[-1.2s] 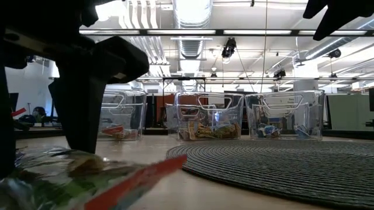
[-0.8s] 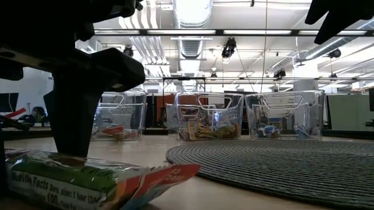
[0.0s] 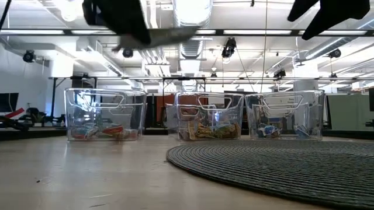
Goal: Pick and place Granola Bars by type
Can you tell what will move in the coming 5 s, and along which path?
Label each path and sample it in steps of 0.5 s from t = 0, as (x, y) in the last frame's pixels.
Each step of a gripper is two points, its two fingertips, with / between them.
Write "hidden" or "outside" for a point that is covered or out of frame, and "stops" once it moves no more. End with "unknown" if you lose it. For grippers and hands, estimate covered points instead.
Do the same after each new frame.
green and red granola bar: (153, 38) (109, 57) (96, 113) (97, 134) stops
robot's left gripper: (142, 55)/(144, 50) (103, 56)/(111, 53) (91, 94)/(102, 92) (127, 41)/(135, 37) outside outside outside outside outside (76, 3)/outside (75, 8)/outside
robot's right gripper: (290, 22)/(304, 39) (274, 27)/(293, 42) (276, 28)/(295, 44) (275, 25)/(292, 40) outside outside outside outside outside/(311, 1) (340, 19)/(307, 49) (340, 17)/(307, 48)

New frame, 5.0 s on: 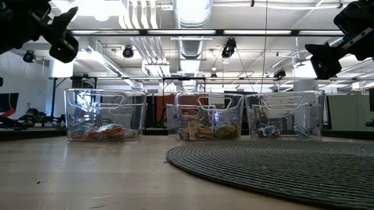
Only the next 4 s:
robot's left gripper: (75, 8)/outside (80, 16)/(69, 3) (86, 22)/(76, 9) (89, 32)/(80, 20) stops
robot's right gripper: (340, 17)/(307, 48) (339, 17)/(307, 48) (339, 17)/(307, 48) (340, 17)/(307, 48) (311, 33)/(292, 58) (309, 34)/(291, 59) stops

